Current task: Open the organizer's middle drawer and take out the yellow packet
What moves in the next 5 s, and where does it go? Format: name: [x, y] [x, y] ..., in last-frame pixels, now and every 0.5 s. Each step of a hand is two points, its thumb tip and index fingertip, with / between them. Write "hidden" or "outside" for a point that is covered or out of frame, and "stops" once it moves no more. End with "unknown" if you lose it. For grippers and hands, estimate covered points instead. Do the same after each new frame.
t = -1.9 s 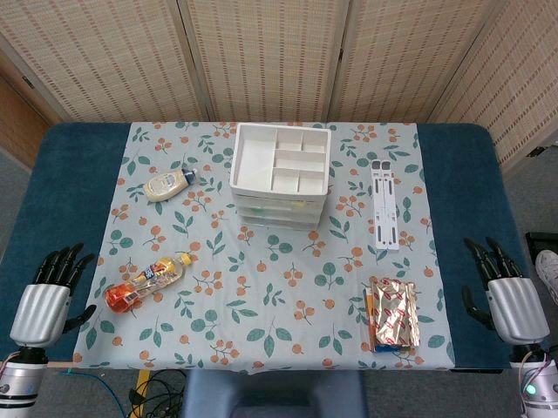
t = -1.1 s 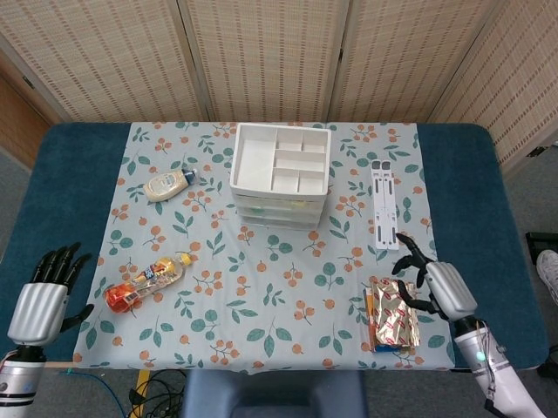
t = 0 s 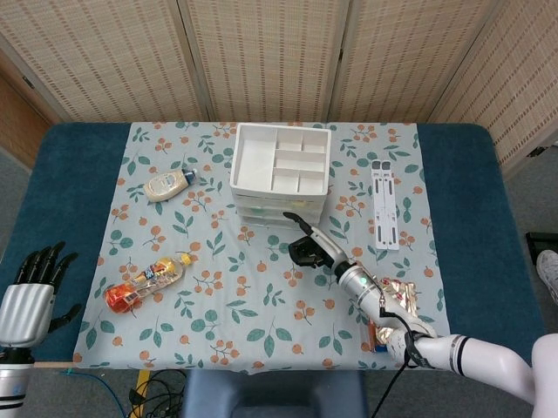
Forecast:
clear plastic drawer: [280, 190] [280, 190] [278, 189] [276, 193] [276, 198] [276, 199] [276, 199] [275, 199] [273, 207] [272, 220] [272, 224]
small yellow packet: [298, 204] [298, 204] [296, 203] [291, 205] [289, 208] [289, 209] [289, 209] [289, 210] [288, 220] [287, 236] [287, 240]
right robot hand: [292, 247]/[284, 213] [277, 240]/[269, 207] [269, 235]/[262, 205] [268, 239]/[258, 209] [271, 247]/[258, 217] [278, 260]/[262, 228] [290, 255]/[276, 216] [295, 248]/[283, 209] [295, 251]/[282, 222] [298, 265]/[281, 242] [307, 276]/[288, 255]

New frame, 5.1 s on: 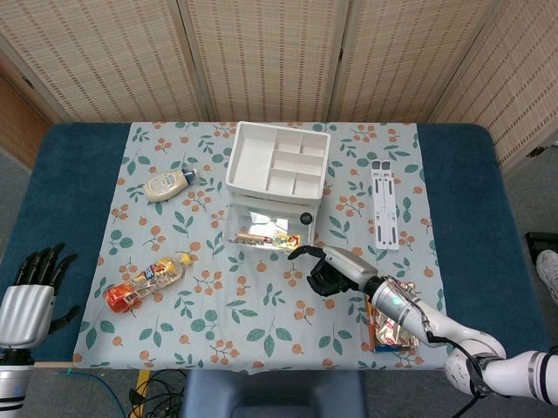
small yellow packet: [287, 240] [287, 240] [287, 240] [287, 240] [287, 240] [287, 240] [286, 240] [280, 237] [275, 235] [271, 232] [267, 230]
left robot hand: [79, 307]/[76, 255] [77, 308]/[74, 256] [69, 311]/[64, 259] [64, 312]/[57, 260] [62, 312]/[55, 260] stops
right robot hand: [309, 278]/[289, 258] [299, 261]/[276, 242] [290, 242]/[261, 219] [286, 232]/[251, 202] [280, 235]/[252, 211] [279, 237]/[251, 214] [276, 238]/[247, 216] [269, 234]/[241, 211] [270, 235]/[247, 214] [269, 235]/[247, 216] [265, 233]/[244, 216]

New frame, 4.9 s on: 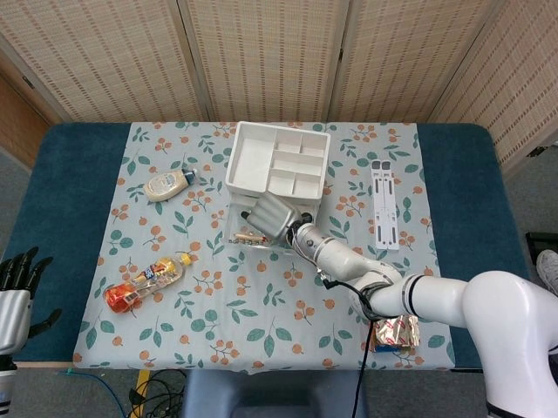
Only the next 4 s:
small yellow packet: [268, 230] [263, 229] [262, 229] [264, 229] [280, 227] [317, 250] [329, 282] [313, 292] [310, 293]
left robot hand: [60, 310]/[51, 259] [59, 310]/[51, 259] [59, 310]/[51, 259] [58, 311]/[50, 259] [63, 309]/[56, 257] [72, 307]/[66, 255] [77, 306]/[73, 254] [77, 306]/[73, 255] [84, 305]/[81, 254]
right robot hand: [265, 233]/[242, 215] [264, 233]/[250, 219] [264, 233]/[255, 222] [266, 233]/[255, 222] [288, 232]/[269, 215] [325, 255]/[307, 237] [336, 287]/[320, 268] [338, 291]/[311, 263] [396, 282]/[379, 252]

